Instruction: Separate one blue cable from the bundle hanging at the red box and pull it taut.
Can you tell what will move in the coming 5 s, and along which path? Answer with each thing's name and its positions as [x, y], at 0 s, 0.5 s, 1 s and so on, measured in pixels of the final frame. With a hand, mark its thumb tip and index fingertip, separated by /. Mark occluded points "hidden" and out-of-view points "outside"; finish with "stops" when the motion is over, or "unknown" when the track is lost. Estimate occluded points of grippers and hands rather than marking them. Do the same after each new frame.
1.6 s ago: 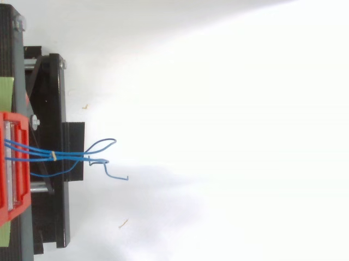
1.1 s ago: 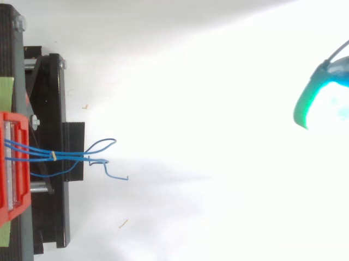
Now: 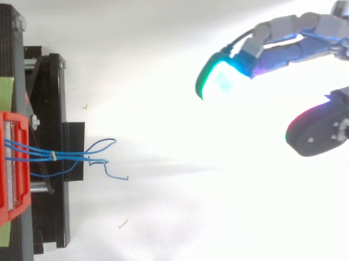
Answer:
blue cable: [76, 153] [76, 153] [76, 153] [76, 153] [76, 153] [77, 155] [78, 165] [81, 172] [87, 171] [92, 170] [90, 170]
blue cable: [67, 159] [67, 159] [67, 159] [67, 159] [67, 159] [67, 160] [68, 168] [70, 175] [73, 172] stops
blue cable: [63, 159] [63, 159] [63, 159] [63, 159] [63, 159] [63, 160] [63, 166] [63, 173] [64, 173] [64, 173] [64, 176]
robot hand with glowing fingertips: [287, 135]/[207, 98] [242, 120]/[180, 85] [197, 105]/[153, 73] [158, 122]/[122, 93] [118, 139]/[91, 113] [105, 160]/[77, 136] [102, 200]/[67, 177] [100, 207]/[67, 187] [97, 200]/[75, 189] [97, 196]/[78, 188] [101, 198]/[80, 189]

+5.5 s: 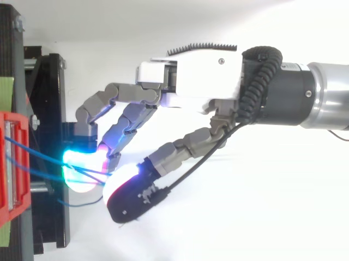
blue cable: [87, 170] [87, 169] [88, 170] [88, 168] [88, 166] stops
blue cable: [73, 172] [74, 171] [75, 171] [75, 170] [75, 167] stops
blue cable: [63, 179] [62, 185] [62, 185] [62, 184] [61, 183] [60, 184] [60, 185] [59, 186] stops
robot hand with glowing fingertips: [105, 200]/[82, 189] [99, 195]/[84, 189] [106, 201]/[87, 190] [107, 204]/[92, 192] [103, 202]/[96, 192] [103, 201]/[97, 191] [103, 200]/[97, 191] [100, 195]/[98, 189] [100, 193]/[99, 188] [102, 196]/[99, 187] [100, 193]/[99, 187]

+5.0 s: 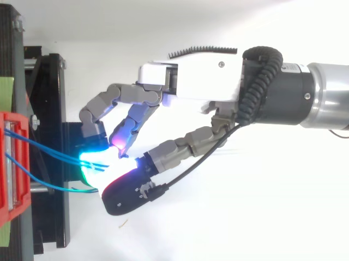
blue cable: [87, 163] [88, 163] [88, 163] [89, 162] [89, 161] [90, 161] [91, 162] [91, 163] [91, 163] [92, 164] [95, 165]
blue cable: [75, 164] [76, 164] [75, 163] [74, 163] [74, 164] [73, 166] [71, 168] [69, 169] [68, 167] stops
robot hand with glowing fingertips: [100, 193]/[99, 187] [120, 207]/[106, 185] [104, 188]/[106, 183] [103, 186]/[106, 183] [104, 187]/[107, 182] [112, 193]/[109, 182] [114, 190]/[108, 182] [101, 175]/[104, 181] [100, 175]/[104, 181] [98, 175]/[104, 182] [100, 179]/[105, 182]

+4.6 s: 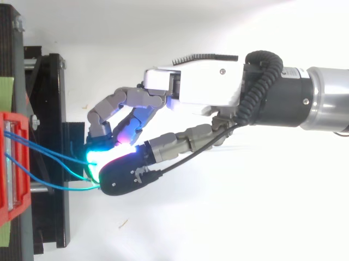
blue cable: [92, 164] [96, 166] [100, 168] [101, 170] [101, 171] [101, 171] [102, 171] [102, 172] [108, 174] [114, 177] [120, 179]
robot hand with glowing fingertips: [98, 175]/[104, 182] [100, 180]/[105, 182] [103, 185]/[106, 183] [107, 185]/[109, 184] [110, 185]/[111, 185] [112, 185]/[112, 185] [112, 184]/[112, 184] [112, 185]/[112, 185] [125, 188]/[124, 187] [142, 193]/[140, 189] [158, 197]/[155, 191]

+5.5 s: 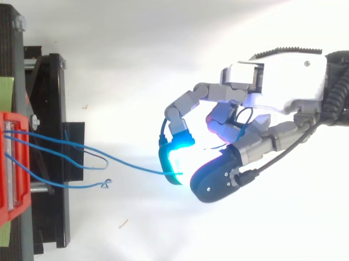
blue cable: [134, 166] [132, 175] [132, 180] [132, 180] [132, 181] [132, 181] [132, 180] [132, 180] [132, 180] [132, 177] [131, 146]
blue cable: [67, 157] [64, 163] [62, 172] [63, 170] [63, 170] [63, 170] [63, 170] [63, 170] [63, 170] [63, 170] [65, 165]
blue cable: [59, 185] [58, 193] [56, 207] [55, 210] stops
robot hand with glowing fingertips: [189, 182]/[182, 179] [189, 193]/[184, 187] [190, 198]/[188, 184] [190, 198]/[188, 184] [190, 198]/[188, 184] [190, 198]/[188, 184] [190, 198]/[188, 184] [190, 197]/[188, 183] [190, 197]/[188, 183] [188, 193]/[186, 180] [180, 156]/[180, 153]

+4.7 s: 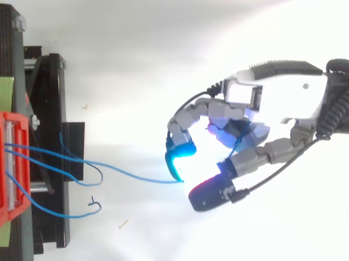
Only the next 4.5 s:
blue cable: [131, 175] [131, 127] [131, 128] [131, 132] [131, 137] [131, 140] [131, 145] stops
blue cable: [63, 170] [65, 162] stops
robot hand with glowing fingertips: [187, 190]/[185, 177] [176, 134]/[176, 136] [178, 133]/[180, 137] [179, 135]/[181, 138] [180, 138]/[181, 138] [180, 141]/[180, 140] [180, 147]/[181, 146] stops

